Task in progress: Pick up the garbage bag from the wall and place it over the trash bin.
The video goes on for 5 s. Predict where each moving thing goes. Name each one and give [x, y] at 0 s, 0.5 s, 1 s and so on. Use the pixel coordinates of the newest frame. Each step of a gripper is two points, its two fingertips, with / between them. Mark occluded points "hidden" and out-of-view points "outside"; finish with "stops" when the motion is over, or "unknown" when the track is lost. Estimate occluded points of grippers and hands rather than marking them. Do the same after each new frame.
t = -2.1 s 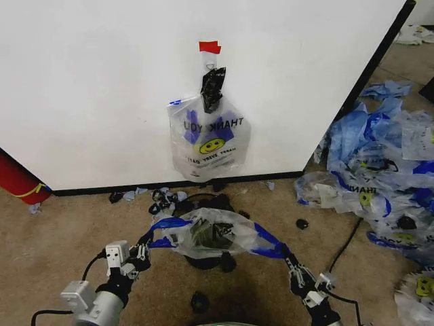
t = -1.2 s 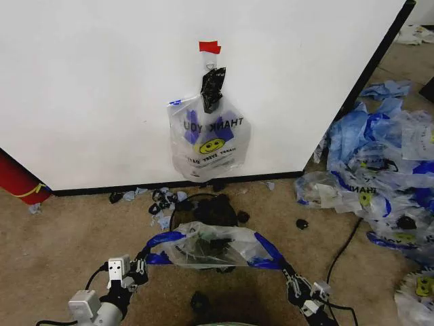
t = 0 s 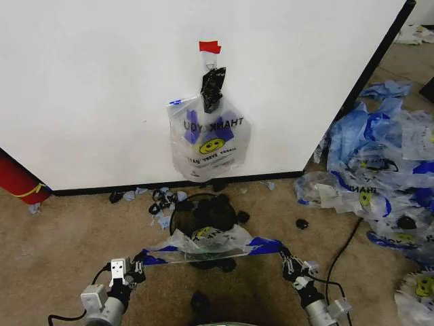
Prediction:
robot's left gripper: [143, 250]/[143, 250] [142, 245]/[143, 245] [135, 240]/[151, 239] [131, 234]/[159, 232] [135, 239]/[162, 237] [136, 237]/[163, 235] [138, 232]/[165, 230] [146, 243]/[172, 241] [143, 250]/[169, 251] [143, 252]/[170, 256] [146, 263]/[173, 270]
robot's right gripper: [280, 242]/[280, 242] [280, 240]/[279, 240] [287, 237]/[276, 238] [295, 235]/[275, 237] [291, 242]/[271, 246] [282, 245]/[263, 254] [274, 250]/[256, 265] [274, 243]/[256, 257] [275, 238]/[256, 252] [276, 234]/[257, 248] [277, 233]/[258, 246]

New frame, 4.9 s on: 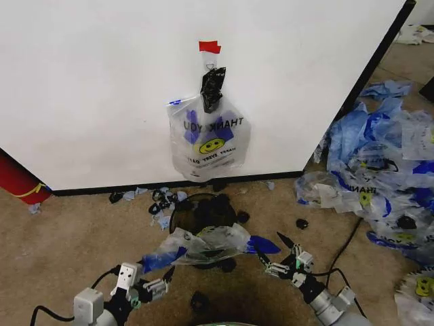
robot's left gripper: [147, 260]/[173, 266] [146, 254]/[174, 262] [149, 236]/[176, 243] [148, 223]/[175, 228] [147, 223]/[174, 227] [146, 212]/[172, 217] [145, 192]/[168, 199] [149, 176]/[165, 169] [179, 198]/[190, 201] [189, 196]/[199, 202] [185, 196]/[194, 202]
robot's right gripper: [277, 233]/[258, 246] [278, 234]/[259, 247] [278, 234]/[259, 246] [272, 234]/[252, 243] [254, 245]/[233, 248] [254, 249]/[233, 252] [254, 239]/[233, 242] [257, 236]/[236, 238] [258, 233]/[237, 235] [263, 234]/[242, 235] [263, 234]/[242, 236]

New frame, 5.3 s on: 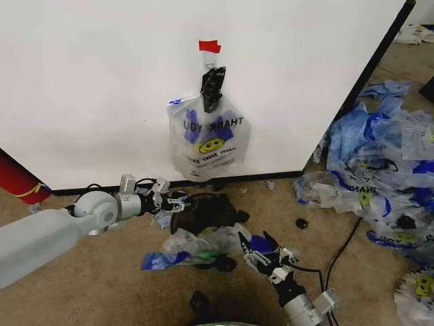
clear plastic bag with blue handles: [211, 246] [210, 245] [210, 245] [209, 241] [205, 236] [200, 233] [199, 231] [201, 231] [202, 244] [202, 251] [202, 251]
black mesh trash bin: [205, 230] [204, 230] [204, 230] [202, 227] [197, 225] [190, 227] [185, 229] [186, 232] [187, 238] stops
robot's left gripper: [186, 194]/[196, 200] [185, 196]/[195, 202] [189, 201]/[194, 204] [193, 201]/[194, 201] [184, 197]/[184, 197] [163, 200]/[164, 200] [155, 210]/[156, 210] [156, 219]/[157, 219] [158, 228]/[158, 227] [152, 223]/[163, 220] [142, 216]/[166, 211]
robot's right gripper: [263, 232]/[242, 233] [263, 231]/[243, 233] [264, 231]/[244, 232] [265, 231]/[245, 232] [264, 230]/[245, 232] [261, 229]/[243, 231] [262, 228]/[244, 230] [262, 227]/[244, 229] [261, 229]/[243, 231] [260, 233]/[238, 236] [254, 248]/[231, 249]

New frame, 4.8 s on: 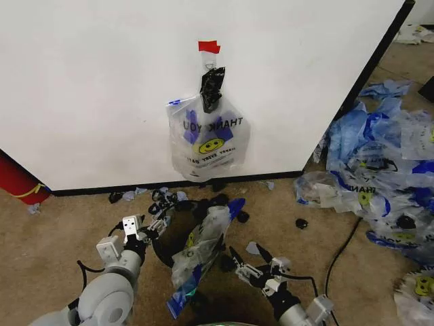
clear plastic bag with blue handles: [202, 251] [202, 251] [202, 251] [202, 251] [202, 251] [202, 251] [204, 252] [207, 257] [210, 254] [215, 240] [210, 221]
black mesh trash bin: [189, 240] [189, 240] [189, 240] [189, 240] [189, 240] [189, 240] [189, 241] [192, 245] [192, 249] [194, 238] [187, 222]
robot's left gripper: [145, 216]/[165, 212] [141, 215]/[166, 210] [141, 215]/[165, 210] [141, 216]/[164, 211] [140, 216]/[163, 211] [139, 215]/[163, 210] [140, 216]/[164, 211] [140, 216]/[163, 211] [143, 212]/[166, 208] [164, 202]/[188, 201] [188, 209]/[212, 209]
robot's right gripper: [256, 244]/[233, 247] [248, 248]/[225, 249] [240, 246]/[219, 246] [239, 246]/[219, 246] [234, 245]/[214, 246] [229, 247]/[212, 248] [228, 245]/[211, 245] [223, 246]/[214, 246] [221, 244]/[220, 244] [227, 225]/[226, 225] [218, 205]/[218, 205]

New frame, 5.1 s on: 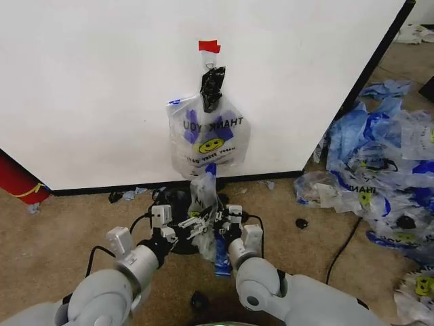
black mesh trash bin: [186, 219] [184, 220] [186, 221] [191, 221] [196, 221] [203, 220] [207, 219] [211, 217] [210, 216] [207, 216] [206, 216]
robot's left gripper: [187, 208]/[210, 207] [186, 209]/[208, 207] [195, 209]/[209, 208] [196, 206]/[198, 206] [178, 210]/[178, 210] [169, 207]/[170, 207] [164, 207]/[164, 207] [169, 203]/[176, 203] [181, 201]/[204, 205] [178, 193]/[202, 197] [185, 185]/[205, 210]
robot's right gripper: [216, 203]/[216, 203] [215, 203]/[215, 203] [215, 205]/[215, 205] [219, 206]/[219, 206] [224, 206]/[224, 206] [233, 205]/[233, 205] [238, 205]/[238, 205] [239, 205]/[239, 205] [239, 203]/[239, 203] [234, 199]/[234, 199] [237, 199]/[237, 199]

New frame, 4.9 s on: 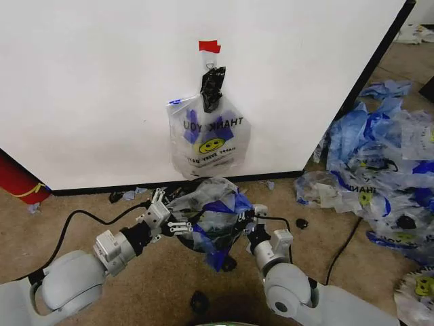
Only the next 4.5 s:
clear plastic bag with blue handles: [210, 216] [204, 218] [198, 220] [193, 224] [190, 231] [189, 238] [193, 245] [195, 243] [198, 235] [204, 228]
black mesh trash bin: [208, 216] [199, 219] [190, 221] [186, 226] [187, 233] [190, 242] [197, 254] [198, 250] [202, 239] [209, 229]
robot's left gripper: [182, 184]/[203, 208] [184, 189]/[202, 216] [180, 192]/[197, 216] [184, 195]/[194, 208] [187, 199]/[187, 199] [182, 195]/[182, 195] [173, 194]/[173, 194] [165, 201]/[165, 202] [167, 206]/[167, 206] [168, 201]/[169, 202]
robot's right gripper: [237, 200]/[237, 200] [221, 199]/[221, 199] [215, 202]/[215, 202] [214, 203]/[214, 203] [215, 206]/[215, 206] [219, 222]/[219, 222] [228, 231]/[228, 231] [231, 225]/[230, 225] [234, 217]/[234, 217] [239, 210]/[239, 210]

